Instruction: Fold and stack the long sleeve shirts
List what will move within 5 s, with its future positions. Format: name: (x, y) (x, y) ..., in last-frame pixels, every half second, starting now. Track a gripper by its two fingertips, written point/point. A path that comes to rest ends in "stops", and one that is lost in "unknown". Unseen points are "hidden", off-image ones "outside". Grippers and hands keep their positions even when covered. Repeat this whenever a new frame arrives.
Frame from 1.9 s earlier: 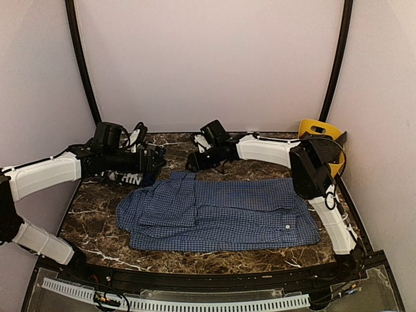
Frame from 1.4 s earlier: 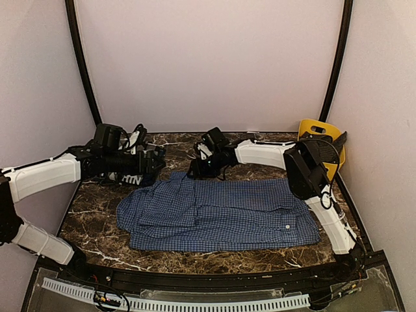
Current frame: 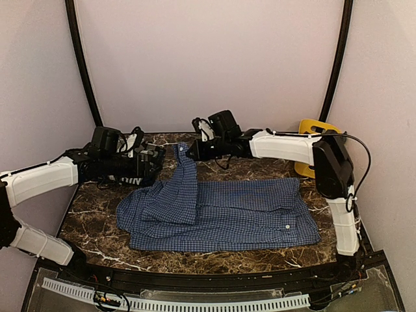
blue checked shirt: (215, 213) (216, 214) (217, 215) (217, 215) (217, 216) (217, 216) (222, 216) (235, 218) (249, 219) stops
robot's left gripper: (149, 169)/(162, 168) (147, 172)/(161, 171) (149, 175)/(162, 175) (154, 183)/(167, 182) (159, 188)/(172, 189) (162, 198)/(175, 200) (167, 205)/(181, 208) (189, 191)/(203, 194) (202, 172)/(217, 178) (167, 141)/(192, 147) (142, 154)/(168, 156)
robot's right gripper: (187, 155)/(188, 155) (229, 168)/(230, 168) (253, 180)/(253, 180) (259, 188)/(265, 189) (267, 188)/(276, 190) (242, 187)/(252, 186) (255, 202)/(263, 200) (269, 213)/(278, 214) (269, 199)/(279, 199) (214, 177)/(222, 174) (186, 185)/(193, 183)

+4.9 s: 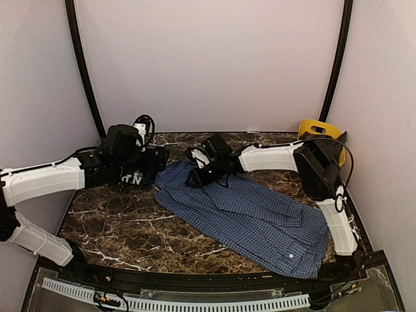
blue checked shirt: (249, 219) (251, 212) (258, 206) (259, 204) (257, 204) (255, 204) (243, 204) (225, 205) stops
robot's left gripper: (143, 151)/(169, 154) (138, 168)/(163, 171) (157, 183)/(178, 185) (198, 192)/(215, 195) (237, 207)/(250, 211) (227, 210)/(237, 212) (204, 200)/(214, 201) (182, 197)/(195, 200) (173, 203)/(187, 215) (183, 236)/(192, 256) (190, 248)/(197, 264)
robot's right gripper: (187, 184)/(194, 182) (200, 170)/(207, 170) (228, 141)/(236, 143) (249, 139)/(262, 140) (274, 183)/(289, 184) (278, 187)/(293, 188) (271, 202)/(287, 200) (251, 233)/(265, 228) (249, 225)/(265, 217) (249, 223)/(264, 215) (253, 225)/(269, 217)

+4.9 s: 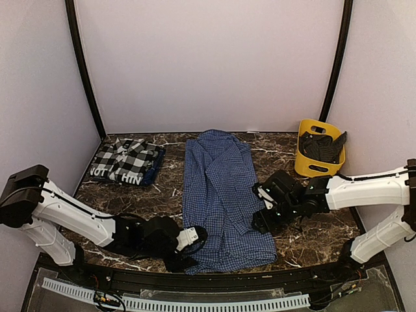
blue checked shirt: (224, 205) (224, 204) (223, 204) (222, 204) (223, 202) (223, 196) (224, 189) (224, 186) stops
robot's left gripper: (190, 247)/(197, 264) (192, 255)/(192, 256) (190, 247)/(190, 248) (190, 254)/(190, 255) (190, 259)/(190, 260) (191, 257)/(191, 258) (191, 199)/(191, 199) (189, 189)/(191, 189) (170, 172)/(184, 172) (183, 192)/(194, 192) (180, 205)/(185, 206)
robot's right gripper: (253, 225)/(269, 217) (255, 220)/(270, 213) (242, 247)/(255, 235) (251, 260)/(266, 247) (262, 262)/(262, 262) (254, 257)/(254, 257) (260, 198)/(260, 198) (255, 184)/(264, 183) (260, 173)/(274, 173) (253, 191)/(260, 192) (248, 176)/(252, 176)

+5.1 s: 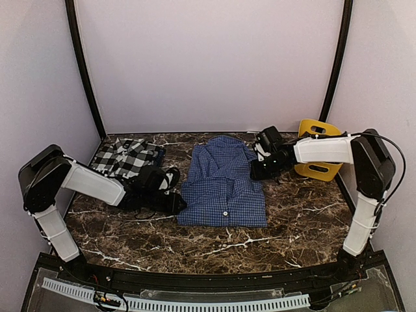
blue checked shirt: (223, 185) (223, 185) (223, 185) (227, 190) (230, 195) (233, 201) (237, 206) (239, 206) (240, 206) (239, 225) (232, 229)
robot's left gripper: (178, 204)/(185, 205) (178, 193)/(190, 196) (177, 207)/(186, 215) (179, 209)/(187, 219) (181, 217)/(187, 228) (181, 222)/(187, 237) (188, 232)/(189, 254) (198, 235)/(198, 254) (200, 241)/(200, 242) (198, 267)/(198, 268) (191, 266)/(191, 267)
robot's right gripper: (251, 176)/(258, 175) (249, 196)/(263, 190) (243, 226)/(255, 217) (242, 233)/(250, 226) (246, 247)/(254, 240) (253, 248)/(253, 248) (260, 250)/(260, 250) (263, 246)/(263, 246) (265, 246)/(265, 246) (273, 270)/(273, 270) (270, 263)/(270, 263)

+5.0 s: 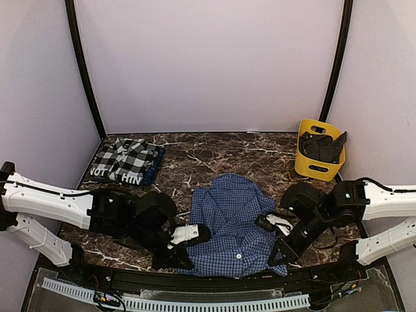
blue checked shirt: (231, 229) (231, 203) (235, 200) (235, 200) (233, 200) (226, 211) (224, 222) (223, 225) (222, 220) (220, 217) (219, 218)
robot's left gripper: (191, 266)/(191, 267) (193, 208)/(193, 208) (202, 201)/(202, 201) (201, 202)/(202, 203) (199, 202)/(199, 202) (176, 214)/(176, 214) (179, 210)/(180, 210) (192, 178)/(198, 180) (180, 164)/(190, 166) (176, 165)/(186, 167) (171, 172)/(181, 175)
robot's right gripper: (270, 264)/(270, 263) (260, 214)/(262, 213) (254, 206)/(268, 199) (245, 216)/(261, 203) (244, 232)/(250, 226) (229, 255)/(230, 254) (225, 246)/(226, 246) (241, 230)/(241, 230) (239, 215)/(245, 215) (229, 213)/(233, 213) (227, 202)/(228, 202)

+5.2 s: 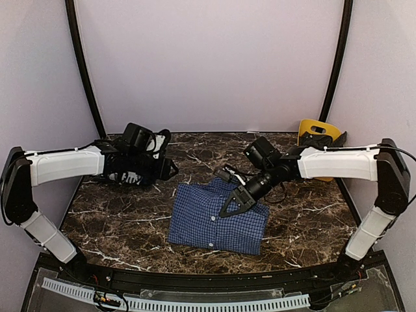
blue checked shirt: (218, 218) (220, 223) (221, 228) (222, 231) (222, 232) (222, 231) (230, 227) stops
robot's left gripper: (166, 168)/(178, 171) (159, 151)/(171, 152) (158, 151)/(170, 152) (159, 166)/(170, 167) (168, 172)/(178, 174) (174, 173)/(184, 176) (188, 185)/(197, 189) (207, 210)/(216, 217) (205, 209)/(215, 218) (203, 205)/(214, 215) (213, 219)/(222, 228)
robot's right gripper: (221, 216)/(221, 216) (207, 241)/(207, 241) (228, 209)/(228, 210) (236, 214)/(243, 215) (247, 220)/(253, 221) (255, 227)/(255, 227) (265, 221)/(266, 221) (268, 212)/(277, 211) (250, 231)/(257, 230) (253, 233)/(261, 231) (242, 257)/(249, 253)

